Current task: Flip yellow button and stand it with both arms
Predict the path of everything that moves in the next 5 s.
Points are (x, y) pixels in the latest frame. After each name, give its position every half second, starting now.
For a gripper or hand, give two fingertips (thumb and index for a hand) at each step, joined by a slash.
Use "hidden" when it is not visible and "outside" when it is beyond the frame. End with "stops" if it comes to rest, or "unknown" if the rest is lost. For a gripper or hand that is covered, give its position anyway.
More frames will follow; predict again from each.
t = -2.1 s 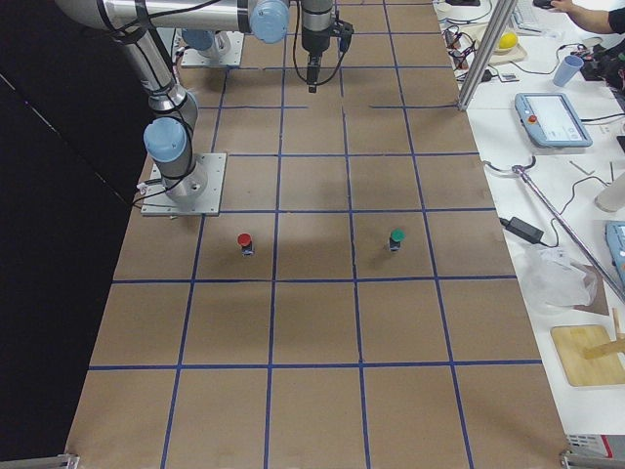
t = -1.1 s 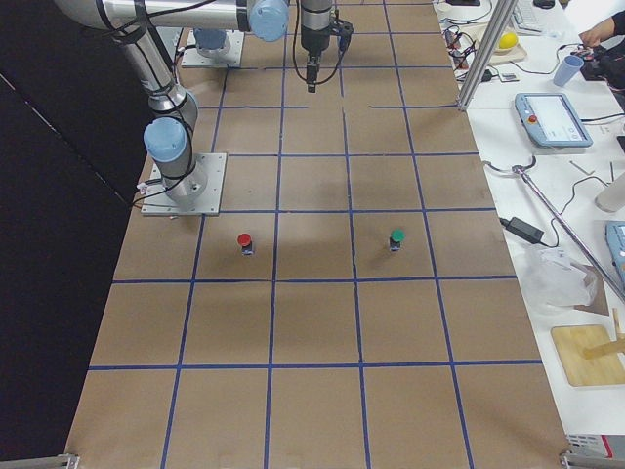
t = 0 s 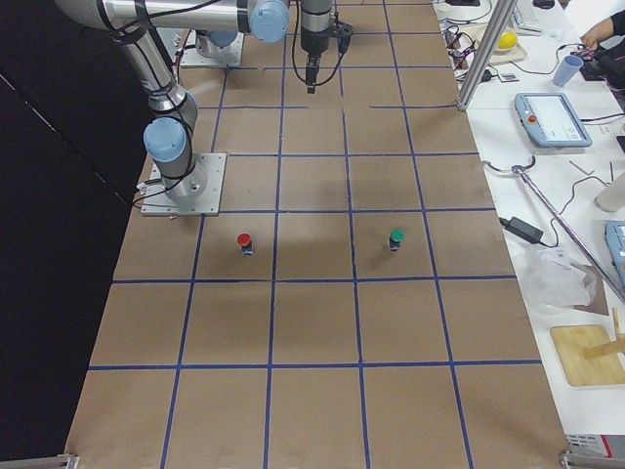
robot's left gripper: (319, 3)/(322, 14) (319, 8)/(322, 18) (319, 13)/(320, 17) (321, 12)/(322, 16) (327, 15)/(328, 17) (331, 30)/(332, 27) (334, 45)/(335, 40) (336, 50)/(337, 43) (338, 49)/(338, 40) (338, 44)/(337, 34) (336, 44)/(336, 34)
robot's right gripper: (315, 74)/(311, 93) (317, 75)/(313, 94) (315, 80)/(310, 99) (309, 86)/(304, 105) (315, 80)/(307, 100) (330, 64)/(312, 83) (343, 44)/(318, 59) (345, 46)/(319, 58) (349, 41)/(324, 53) (352, 42)/(327, 54) (355, 37)/(329, 50)

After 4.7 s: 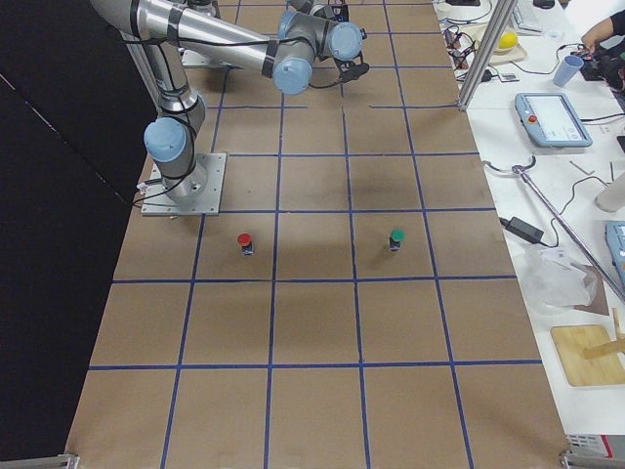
robot's left gripper: (337, 44)/(336, 34) (336, 43)/(335, 33) (336, 42)/(335, 33) (336, 42)/(335, 32) (336, 42)/(335, 32) (336, 41)/(335, 32) (336, 42)/(335, 31) (335, 45)/(334, 18) (332, 41)/(335, 19) (334, 37)/(338, 31) (342, 13)/(346, 20)
robot's right gripper: (353, 40)/(328, 53) (355, 36)/(330, 49) (356, 37)/(330, 49) (355, 36)/(333, 47) (354, 36)/(333, 46) (349, 38)/(338, 44) (349, 37)/(338, 43) (351, 38)/(340, 43) (354, 55)/(344, 64) (349, 105)/(345, 115) (347, 148)/(347, 159)

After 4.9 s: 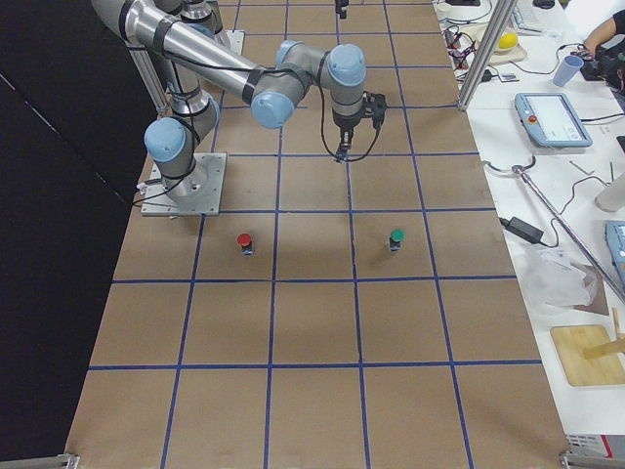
yellow push button: (342, 153) (338, 181) (333, 209) (330, 231) (328, 233) (326, 235) (324, 237) stops
human hand: (591, 51)/(586, 52) (590, 52)/(585, 53) (589, 54)/(584, 55) (589, 54)/(583, 55) (588, 53)/(582, 54) (588, 51)/(582, 52) (589, 53)/(583, 54) (596, 45)/(591, 46) (604, 36)/(600, 36) stops
robot's left gripper: (338, 19)/(342, 23) (341, 2)/(345, 12) outside/(343, 8) stops
robot's right gripper: (348, 134)/(347, 145) (339, 178)/(341, 189) (331, 201)/(334, 212) (328, 218)/(331, 230) (326, 220)/(330, 232) (326, 221)/(329, 233) (324, 222)/(327, 234) (323, 223)/(326, 235) (323, 223)/(326, 238) (321, 222)/(325, 247) (331, 199)/(331, 228)

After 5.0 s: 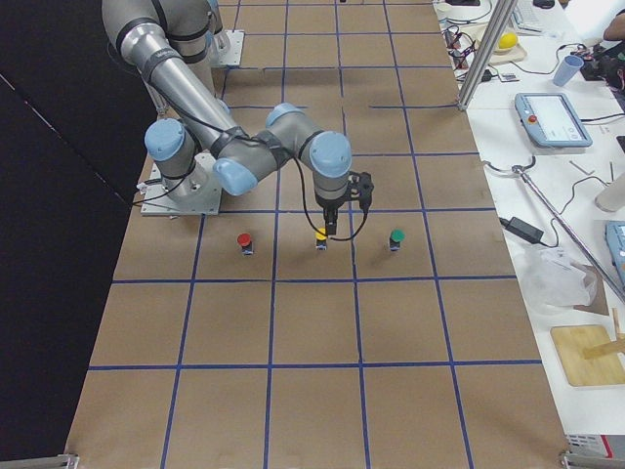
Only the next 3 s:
human hand: (607, 38)/(603, 37) (607, 38)/(603, 38) (607, 38)/(603, 38) (606, 40)/(601, 40) (598, 48)/(593, 48) (590, 45)/(585, 42) (586, 43)/(580, 39)
robot's right gripper: (331, 200)/(331, 229) (337, 121)/(334, 145) (319, 79)/(315, 99) (314, 79)/(310, 98) (315, 72)/(312, 92) (310, 64)/(306, 85) (308, 66)/(304, 86)

